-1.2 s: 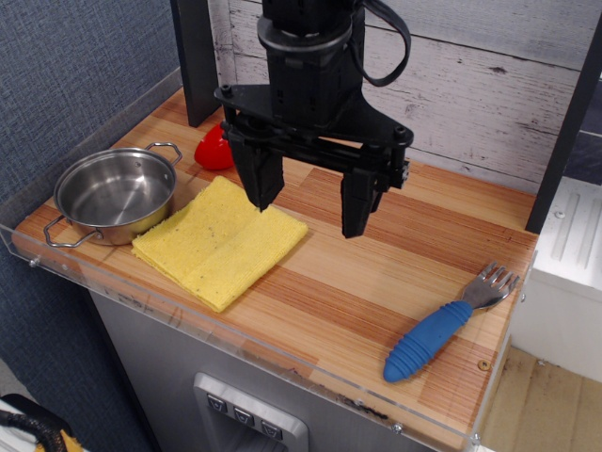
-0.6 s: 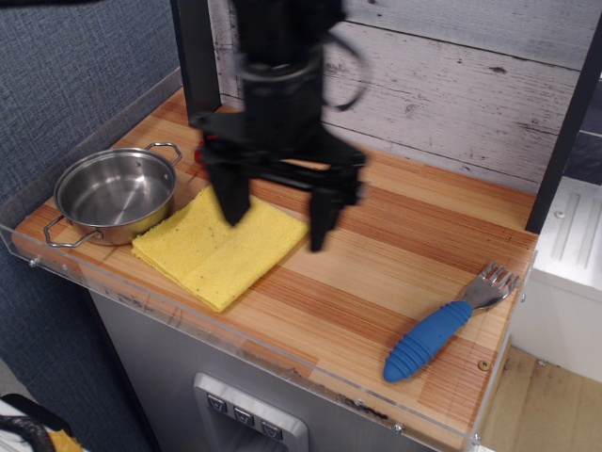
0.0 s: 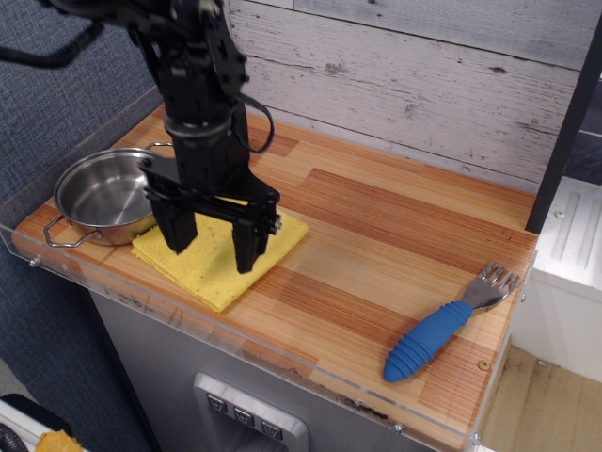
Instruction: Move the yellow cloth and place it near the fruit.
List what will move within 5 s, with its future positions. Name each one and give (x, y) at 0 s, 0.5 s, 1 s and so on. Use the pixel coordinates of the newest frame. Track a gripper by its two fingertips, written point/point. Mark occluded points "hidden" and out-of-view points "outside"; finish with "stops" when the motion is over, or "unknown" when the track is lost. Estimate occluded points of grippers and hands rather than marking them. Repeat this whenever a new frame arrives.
yellow cloth: (220, 242) (220, 242) (220, 242) (221, 240) (224, 234) (282, 185) (310, 166) (331, 168) (344, 174) stops
black gripper: (178, 253)/(245, 273) (179, 253)/(238, 279) (167, 241)/(222, 267) (175, 252)/(227, 275) (182, 249)/(237, 266) (247, 196)/(297, 207) (278, 179)/(329, 189) (306, 135)/(363, 140) (315, 106)/(380, 111) (291, 136)/(364, 150) (277, 153)/(355, 174)

